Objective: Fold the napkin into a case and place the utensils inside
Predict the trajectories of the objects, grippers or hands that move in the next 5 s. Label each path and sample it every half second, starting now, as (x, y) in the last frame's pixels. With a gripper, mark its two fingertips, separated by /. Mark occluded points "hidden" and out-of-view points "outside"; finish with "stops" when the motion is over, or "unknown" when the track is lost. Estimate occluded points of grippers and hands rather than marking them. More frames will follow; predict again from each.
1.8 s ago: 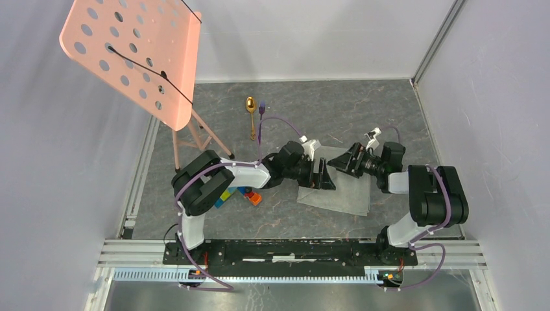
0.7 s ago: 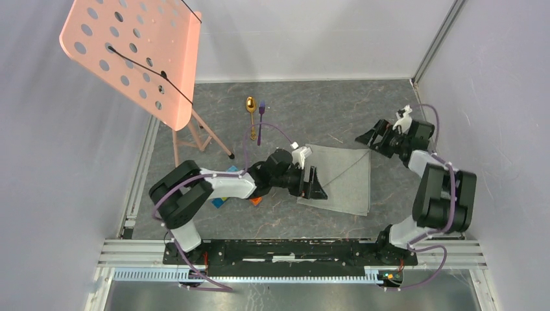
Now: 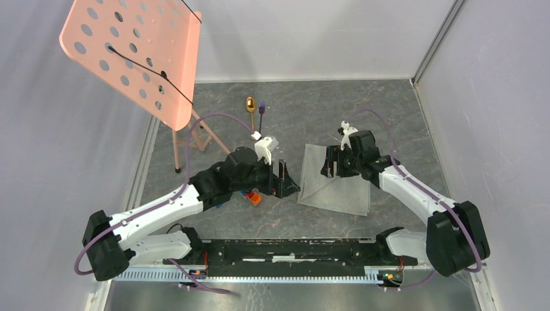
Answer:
robot's left gripper: (283, 183)/(299, 188) (280, 198)/(293, 201) (278, 197)/(290, 200) (277, 197)/(289, 199) (276, 196)/(288, 198) (275, 198)/(287, 200) (268, 194)/(279, 196) (262, 197)/(273, 200) (261, 197)/(272, 200) (260, 198)/(271, 200) (256, 197)/(269, 199)
robot's right gripper: (322, 172)/(337, 171) (306, 148)/(315, 149) (306, 149)/(311, 149) (308, 150)/(313, 150) (308, 146)/(309, 146) (301, 144)/(312, 144) (288, 184)/(301, 179) (297, 194)/(305, 191) (296, 196)/(304, 193) (295, 196)/(303, 193) (307, 194)/(307, 194)

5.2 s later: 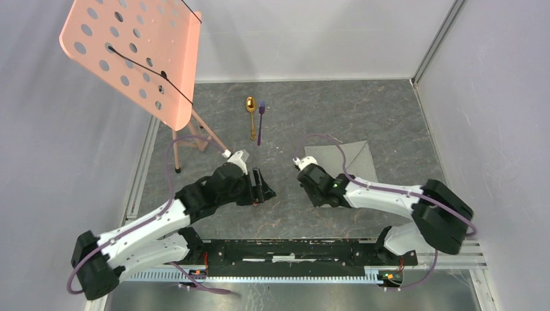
grey cloth napkin: (341, 174) (346, 174) (346, 174) (340, 176) (326, 181) (312, 186) (299, 193) (300, 191) (309, 181) (317, 176) (319, 176)
robot's left gripper: (259, 196)/(275, 194) (295, 182)/(309, 171) (306, 172)/(315, 162) (310, 165)/(316, 158) (309, 161)/(309, 160) (297, 161)/(297, 161) (280, 152)/(280, 152) (324, 155)/(324, 155) (338, 153)/(338, 153) (342, 148)/(357, 153) (310, 180)/(328, 186)
robot's right gripper: (316, 197)/(316, 197) (323, 200)/(323, 200) (321, 197)/(321, 197) (321, 195)/(321, 195) (321, 195)/(321, 195) (309, 204)/(309, 204) (278, 212)/(278, 212) (323, 202)/(323, 202) (336, 201)/(336, 201) (350, 195)/(368, 199) (339, 196)/(360, 196)

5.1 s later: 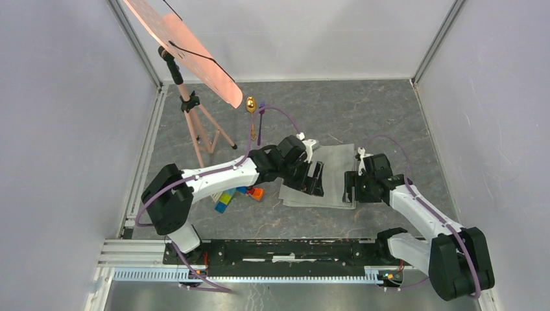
grey cloth napkin: (319, 176) (326, 180) (326, 180) (326, 179) (330, 179) (334, 178) (336, 177) (335, 177) stops
robot's left gripper: (305, 188)/(323, 194) (307, 179)/(323, 185) (307, 163)/(323, 165) (298, 155)/(309, 155) (300, 155)/(311, 155) (304, 173)/(316, 174) (285, 174)/(297, 176) (274, 174)/(287, 176) (271, 175)/(285, 177) (270, 175)/(284, 176) (281, 182)/(297, 174)
robot's right gripper: (344, 199)/(361, 199) (354, 197)/(372, 199) (352, 159)/(361, 159) (355, 157)/(361, 157) (350, 159)/(362, 158) (364, 187)/(365, 187) (339, 169)/(362, 162) (305, 207)/(317, 200) (309, 209)/(316, 205) (307, 207)/(307, 207) (310, 206)/(310, 206)

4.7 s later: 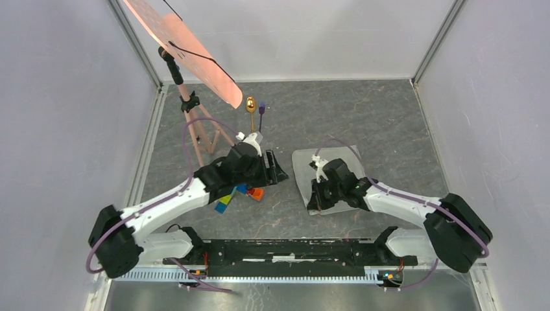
grey cloth napkin: (331, 179) (332, 179) (333, 178) (327, 179) (322, 181) (319, 183) (319, 183) (319, 183) (322, 181) stops
robot's left gripper: (272, 179)/(287, 176) (292, 177)/(307, 165) (297, 173)/(307, 163) (298, 166)/(303, 161) (288, 167)/(288, 167) (289, 162)/(289, 162) (297, 162)/(297, 162) stops
robot's right gripper: (309, 207)/(309, 207) (315, 204)/(315, 204) (320, 203)/(320, 203) (320, 203)/(320, 203) (317, 214)/(317, 214) (320, 213)/(320, 213) (326, 212)/(326, 212) (315, 207)/(329, 195) (303, 215)/(317, 197) (308, 214)/(319, 201) (319, 201)/(319, 201)

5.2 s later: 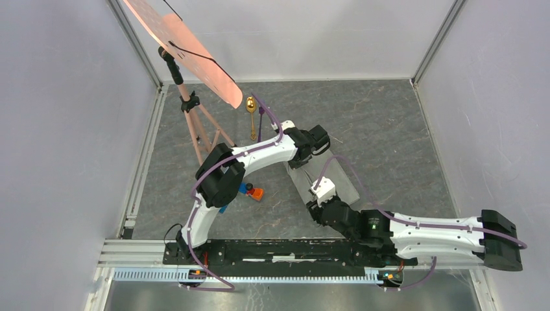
robot's left gripper: (296, 162)/(296, 162) (296, 162)/(296, 162) (298, 161)/(298, 161) (303, 162)/(303, 162) (306, 161)/(306, 161) (310, 161)/(310, 161) (310, 160)/(323, 159) (305, 158)/(305, 158) stops
robot's right gripper: (308, 208)/(319, 199) (313, 210)/(319, 206) (320, 206)/(320, 206) (330, 207)/(330, 207) (328, 206)/(328, 206) (329, 207)/(329, 207) (329, 207)/(329, 207) (330, 207)/(330, 207) (330, 207)/(330, 207) (318, 188)/(327, 184) (299, 185)/(303, 183)

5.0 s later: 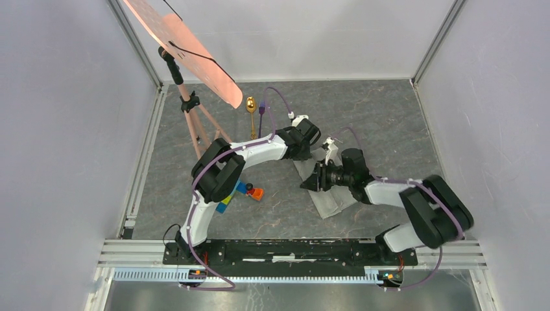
grey cloth napkin: (327, 181) (327, 181) (327, 181) (327, 181) (325, 182) (321, 184) (318, 184) (316, 182) stops
robot's left gripper: (305, 158)/(305, 158) (305, 158)/(305, 158) (305, 158)/(305, 158) (310, 159)/(315, 159) (310, 164)/(310, 164) (304, 162)/(315, 164) (315, 198)/(330, 204) (324, 210)/(342, 217) (326, 212)/(339, 219) (328, 215)/(336, 219) (322, 216)/(322, 216)
robot's right gripper: (300, 185)/(304, 183) (307, 196)/(310, 195) (316, 213)/(320, 211) (330, 197)/(332, 197) (325, 200)/(327, 199) (319, 188)/(328, 186) (333, 197)/(341, 197) (346, 183)/(367, 189) (369, 181)/(391, 192) (368, 179)/(390, 187) (346, 181)/(364, 187)

